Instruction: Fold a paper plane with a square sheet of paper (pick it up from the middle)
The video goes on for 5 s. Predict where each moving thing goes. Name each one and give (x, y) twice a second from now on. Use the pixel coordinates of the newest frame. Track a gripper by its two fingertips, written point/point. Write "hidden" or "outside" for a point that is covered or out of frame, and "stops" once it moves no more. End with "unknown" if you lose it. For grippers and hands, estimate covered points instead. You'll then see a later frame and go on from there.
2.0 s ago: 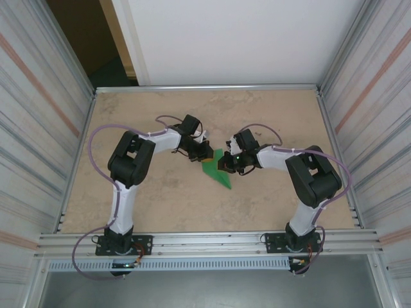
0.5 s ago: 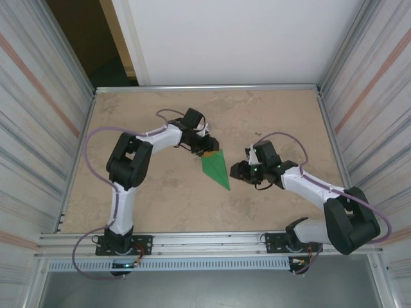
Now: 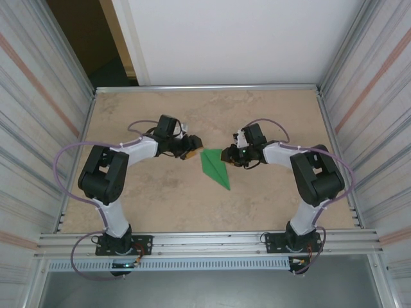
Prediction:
green folded paper: (215, 166) (215, 166) (215, 163) (213, 155) (207, 130) (207, 120) (204, 120) (200, 121) (195, 127) (196, 132) (200, 137)
robot's left gripper: (197, 153)/(203, 147) (197, 153)/(204, 147) (197, 153)/(204, 147) (194, 148)/(200, 141) (204, 137)/(210, 133) (211, 132)/(214, 133) (213, 129)/(214, 129) (205, 131)/(206, 131) (195, 140)/(196, 140) (191, 142)/(192, 144) (194, 147)/(197, 150)
robot's right gripper: (220, 159)/(224, 160) (219, 158)/(223, 160) (219, 160)/(222, 161) (219, 145)/(219, 145) (215, 123)/(215, 123) (216, 116)/(216, 116) (216, 115)/(216, 115) (229, 116)/(235, 120) (250, 123)/(260, 128) (261, 129)/(271, 135) (258, 132)/(268, 138)

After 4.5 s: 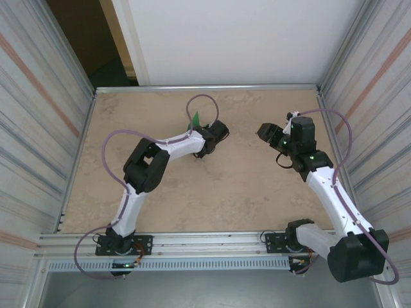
green folded paper: (196, 132) (200, 137) (203, 142) (206, 146) (208, 146) (208, 147) (209, 149) (209, 153) stops
robot's left gripper: (191, 142)/(192, 143) (194, 147)/(197, 149) (200, 150)/(207, 155) (211, 157)/(222, 162) (197, 149)/(208, 149) (197, 153)/(207, 152) (198, 156)/(203, 155) (198, 161)/(201, 160) stops
robot's right gripper: (261, 129)/(271, 135) (258, 132)/(268, 138) (257, 129)/(267, 136) (259, 128)/(268, 135) (247, 133)/(256, 140) (232, 143)/(241, 150) (218, 155)/(226, 163) (215, 159)/(221, 164) (216, 156)/(221, 161) (213, 155)/(216, 159) (213, 155)/(214, 156)

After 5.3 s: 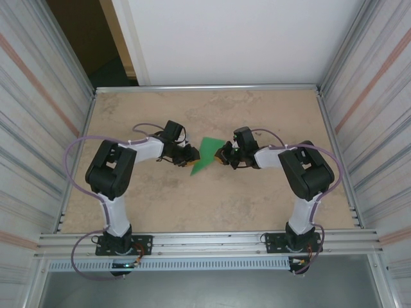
green folded paper: (209, 154) (225, 148) (230, 151) (229, 152) (230, 155) (231, 157) (232, 158) (233, 158) (232, 160) stops
robot's left gripper: (195, 162)/(200, 159) (209, 156)/(218, 158) (220, 158)/(225, 166) (222, 159)/(226, 167) (222, 160)/(225, 166) (222, 164)/(223, 165) (222, 168)/(222, 168) (226, 163)/(226, 164) stops
robot's right gripper: (215, 156)/(215, 156) (230, 149)/(230, 149) (233, 154)/(233, 154) (233, 156)/(233, 156) (233, 155)/(233, 155) (232, 152)/(234, 158) (239, 148)/(246, 160) (242, 150)/(252, 159) (235, 158)/(246, 166) (234, 156)/(244, 163) (234, 157)/(243, 163)

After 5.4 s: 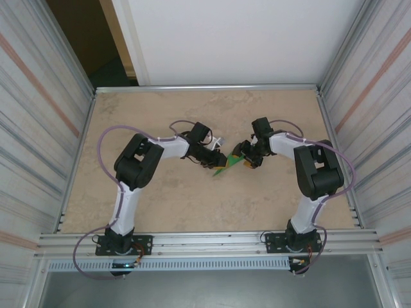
robot's right gripper: (234, 157)/(244, 164) (233, 157)/(244, 164) (233, 157)/(244, 164) (233, 157)/(244, 164) (233, 157)/(244, 164) (234, 158)/(244, 165) (235, 159)/(244, 165) (236, 159)/(244, 165) (235, 157)/(244, 163) (232, 150)/(238, 153) (228, 156)/(230, 157)

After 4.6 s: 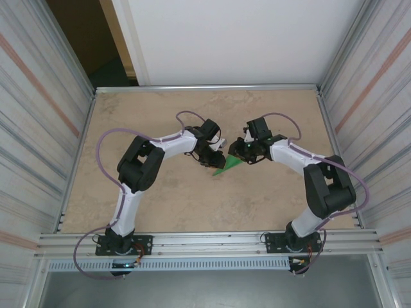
robot's right gripper: (230, 152)/(233, 154) (228, 157)/(230, 158) (229, 158)/(231, 159) (230, 159)/(231, 160) (230, 160)/(232, 161) (231, 160)/(233, 161) (232, 152)/(239, 156) (243, 157)/(256, 164) (242, 155)/(254, 162) (239, 151)/(252, 158) (243, 156)/(251, 161)

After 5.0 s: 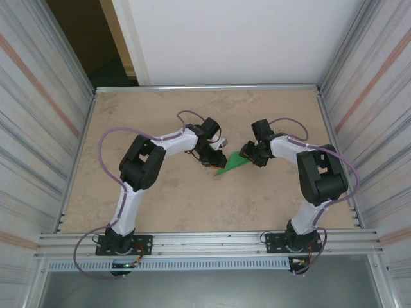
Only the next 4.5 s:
robot's left gripper: (219, 169)/(224, 169) (219, 169)/(224, 169) (220, 168)/(227, 169) (223, 165)/(230, 166) stops

